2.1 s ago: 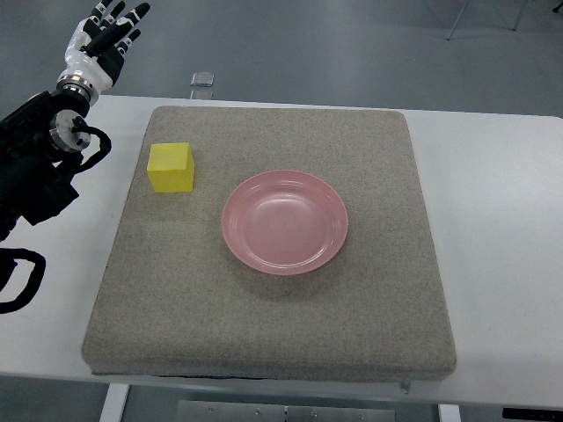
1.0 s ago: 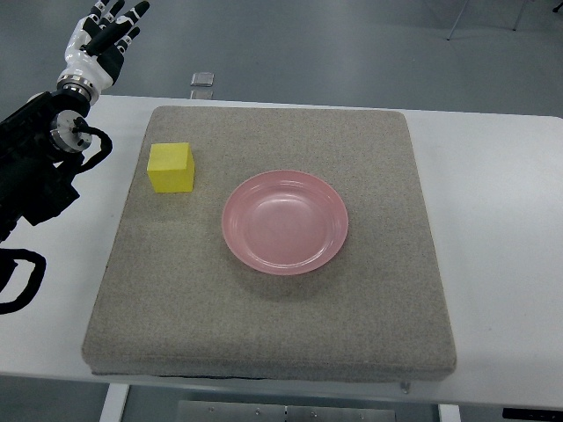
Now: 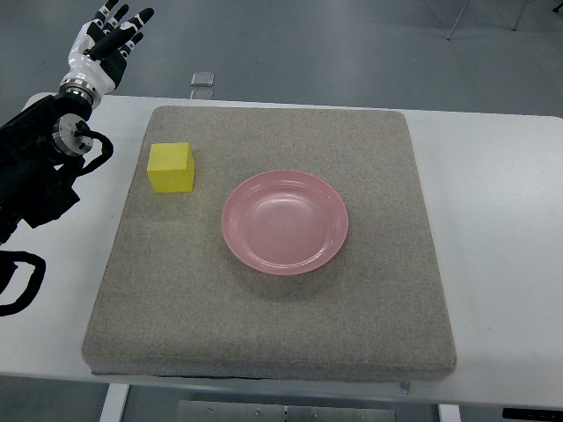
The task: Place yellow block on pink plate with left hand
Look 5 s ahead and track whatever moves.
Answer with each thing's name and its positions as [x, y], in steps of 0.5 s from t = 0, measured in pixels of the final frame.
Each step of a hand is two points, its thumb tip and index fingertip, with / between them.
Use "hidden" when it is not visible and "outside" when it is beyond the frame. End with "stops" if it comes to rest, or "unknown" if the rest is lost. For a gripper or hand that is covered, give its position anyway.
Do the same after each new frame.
black and white robot hand: [151, 11]/[115, 1] [179, 26]/[144, 2] [207, 63]/[186, 18] [211, 106]/[215, 47] [181, 133]/[211, 76] [158, 162]/[199, 107] [150, 181]/[190, 128] [153, 187]/[191, 134] [158, 191]/[195, 145] [165, 188]/[194, 153] [172, 184]/[192, 161]

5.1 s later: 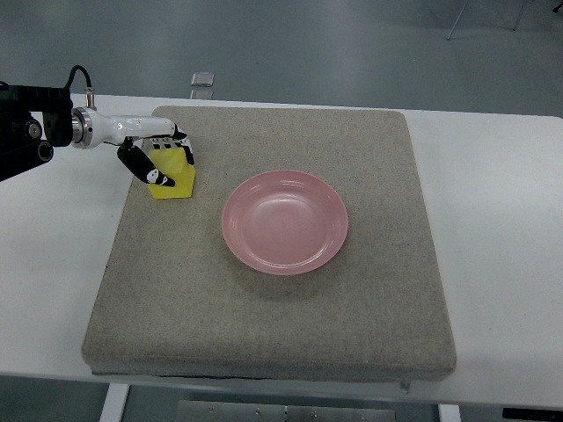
yellow block: [172, 173] [203, 167] [235, 161] [262, 185] [283, 210] [285, 208] stops
black and white robot hand: [173, 184]/[192, 163] [204, 179]/[224, 158] [235, 173]/[256, 153] [260, 198]/[283, 179] [280, 225]/[305, 207] [281, 222]/[309, 202] [269, 214]/[316, 177] [232, 174]/[273, 130] [191, 133]/[215, 85] [183, 119]/[187, 70] [180, 98]/[165, 57]

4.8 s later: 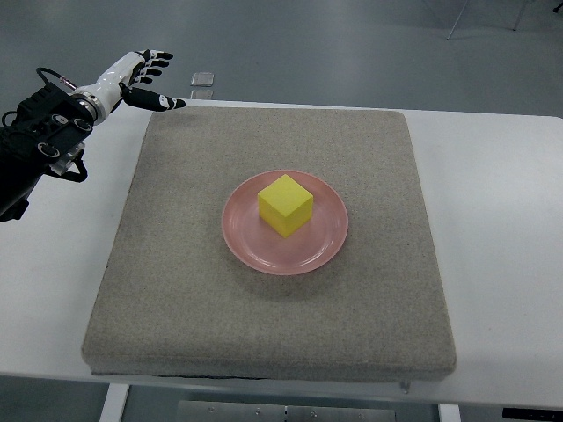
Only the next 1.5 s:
black and white robot hand: [184, 104]/[172, 56] [171, 85]/[151, 53] [148, 51]/[125, 30] [150, 39]/[127, 17]

